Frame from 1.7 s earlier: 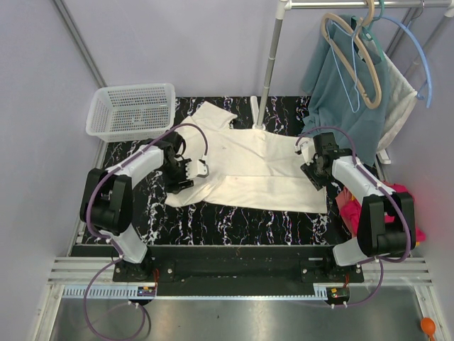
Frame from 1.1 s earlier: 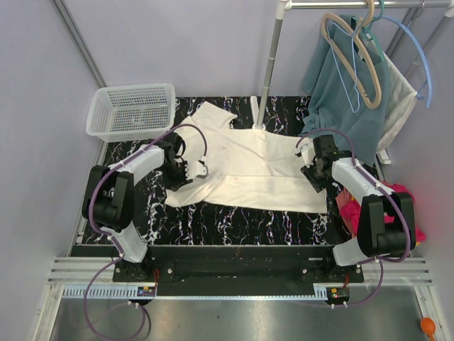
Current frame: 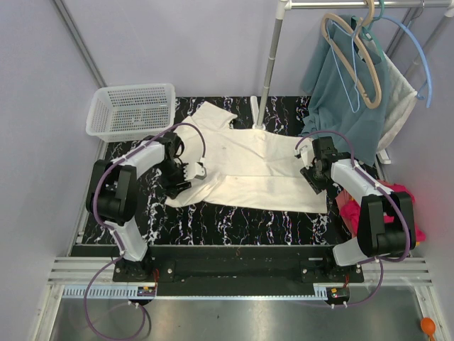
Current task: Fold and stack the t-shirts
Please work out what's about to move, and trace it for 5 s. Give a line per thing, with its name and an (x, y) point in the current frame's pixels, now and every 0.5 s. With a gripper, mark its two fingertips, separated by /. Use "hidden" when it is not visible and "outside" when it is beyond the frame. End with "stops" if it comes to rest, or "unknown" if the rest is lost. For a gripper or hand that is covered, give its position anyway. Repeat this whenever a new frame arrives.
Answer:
white t-shirt: (243, 167) (243, 167) (242, 167) (242, 167) (241, 167) (241, 167) (241, 167) (241, 167) (241, 167) (240, 169) (236, 174)
robot's left gripper: (174, 188)/(175, 198) (177, 191)/(178, 194) (178, 192)/(178, 193) (175, 170)/(175, 171) (177, 145)/(177, 145) (173, 146)/(177, 164) (164, 154)/(171, 177) (169, 177)/(173, 200) (171, 179)/(175, 201) (164, 177)/(168, 200) (156, 184)/(159, 207)

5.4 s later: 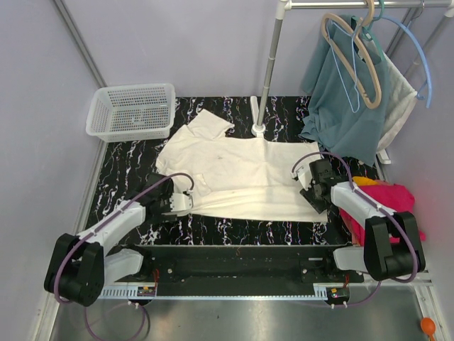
robot's left gripper: (152, 191)/(155, 214) (148, 198)/(149, 222) (156, 171)/(161, 195) (181, 160)/(185, 182) (186, 166)/(189, 183) (190, 168)/(192, 182) (191, 171)/(193, 184) (184, 168)/(187, 182) (165, 170)/(170, 184) (158, 156)/(164, 170) (153, 152)/(159, 166)
robot's right gripper: (319, 208)/(325, 203) (321, 211)/(327, 205) (319, 198)/(325, 192) (316, 196)/(322, 190) (315, 200)/(321, 194) (315, 200)/(321, 194) (315, 199)/(321, 194) (315, 198)/(321, 192) stops

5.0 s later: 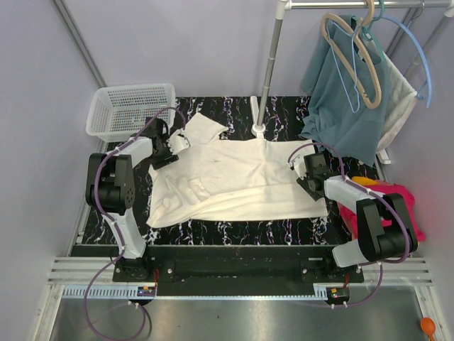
white t-shirt: (232, 178) (231, 176) (231, 175) (231, 175) (231, 175) (231, 176) (230, 181) (227, 189) (226, 196) stops
robot's left gripper: (154, 152)/(160, 166) (151, 147)/(157, 160) (149, 147)/(156, 162) (152, 167)/(159, 184) (158, 189)/(163, 207) (157, 190)/(161, 208) (153, 194)/(156, 213) (149, 208)/(149, 228) (144, 220)/(143, 241) (148, 203)/(149, 225) (161, 175)/(167, 197)
robot's right gripper: (316, 195)/(322, 189) (316, 194)/(322, 189) (316, 194)/(322, 189) (316, 195)/(322, 189) (315, 196)/(321, 190) (315, 197)/(320, 191) (315, 208)/(320, 201) (315, 212)/(319, 205) (316, 218)/(320, 210) (316, 216)/(321, 208) (311, 184)/(319, 177)

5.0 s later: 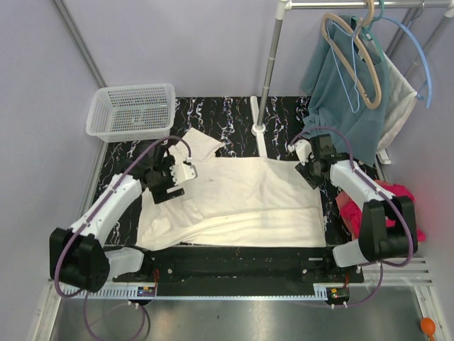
robot's left gripper: (161, 175)/(167, 197) (174, 159)/(181, 179) (175, 157)/(182, 176) (178, 149)/(185, 167) (187, 124)/(195, 142) (202, 127)/(210, 144) (200, 125)/(207, 142) (202, 134)/(205, 152) (202, 146)/(202, 148) (200, 141)/(200, 141) (192, 129)/(192, 129)
robot's right gripper: (311, 184)/(319, 177) (304, 167)/(312, 162) (307, 165)/(315, 160) (309, 164)/(310, 163) (309, 163)/(309, 163) (309, 165)/(309, 165) (309, 165)/(309, 165) (309, 165)/(309, 165) (309, 165)/(309, 165) (309, 165)/(309, 165) (310, 171)/(310, 171)

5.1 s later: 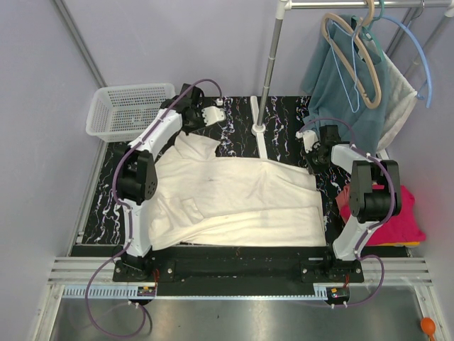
robot's left gripper: (192, 129)/(192, 129) (187, 129)/(192, 147) (183, 126)/(189, 143) (183, 134)/(186, 150) (185, 147)/(185, 149) (187, 142)/(187, 142) (188, 130)/(189, 135) (219, 129)/(223, 145) (219, 136)/(223, 151) (219, 139)/(219, 140) (215, 139)/(215, 139)

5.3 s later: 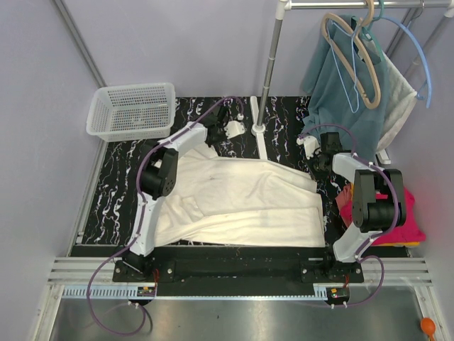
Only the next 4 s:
robot's left gripper: (212, 139)/(212, 140) (207, 127)/(207, 127) (184, 121)/(192, 139) (190, 127)/(196, 144) (184, 125)/(190, 142) (183, 127)/(189, 143) (190, 136)/(190, 138) (190, 133)/(190, 134) (187, 115)/(191, 128)
robot's right gripper: (313, 177)/(313, 177) (314, 177)/(314, 177) (314, 179)/(314, 179) (316, 179)/(316, 179) (318, 179)/(318, 179) (324, 178)/(324, 178) stops

